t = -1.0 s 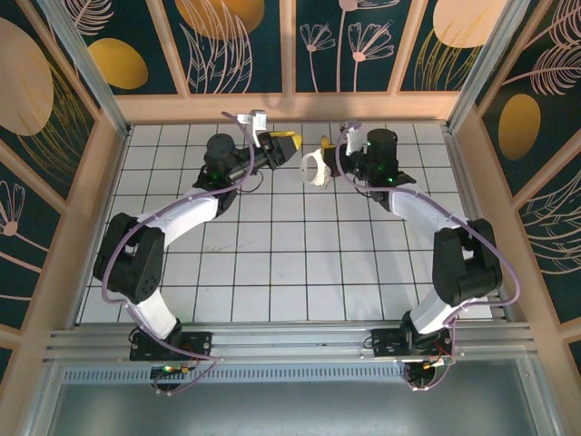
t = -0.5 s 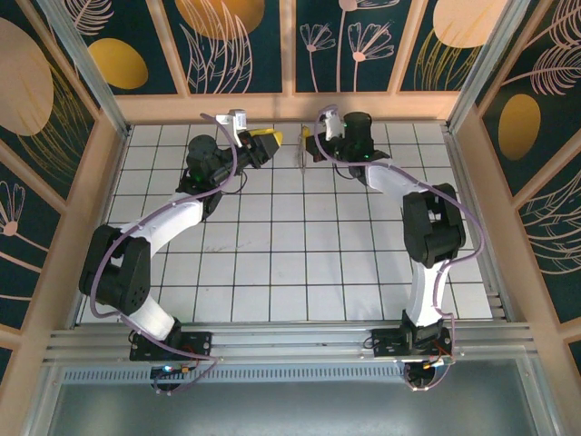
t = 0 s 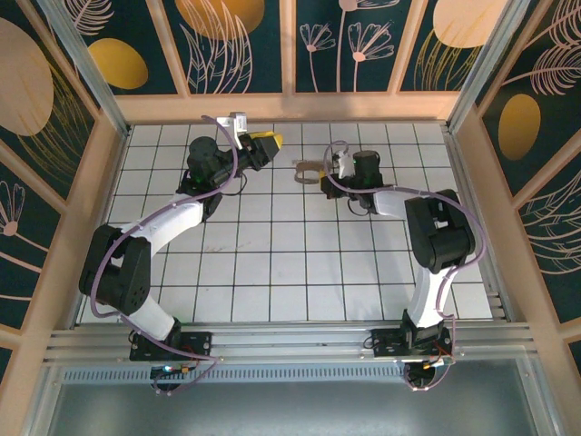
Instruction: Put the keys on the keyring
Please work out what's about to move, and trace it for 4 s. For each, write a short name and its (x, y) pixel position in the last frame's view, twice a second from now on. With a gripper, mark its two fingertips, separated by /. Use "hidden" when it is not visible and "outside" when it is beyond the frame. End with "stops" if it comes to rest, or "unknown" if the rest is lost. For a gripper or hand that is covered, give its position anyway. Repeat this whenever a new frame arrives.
metal keyring holder with yellow tag: (313, 173) (311, 182) (312, 190) (311, 195) stops
robot's left gripper: (273, 134)/(280, 136) (274, 136)/(280, 138) (274, 137)/(281, 138) (275, 138)/(282, 140) (261, 134)/(277, 140) (194, 159)/(228, 162) (154, 195)/(188, 189) (160, 203)/(192, 200) (157, 197)/(190, 193)
robot's right gripper: (321, 182)/(321, 182) (327, 196)/(327, 196) (329, 212)/(329, 212) (316, 225)/(327, 225) (329, 186)/(355, 188) (385, 171)/(415, 182) (399, 180)/(430, 190) (391, 198)/(423, 202) (392, 195)/(422, 199)

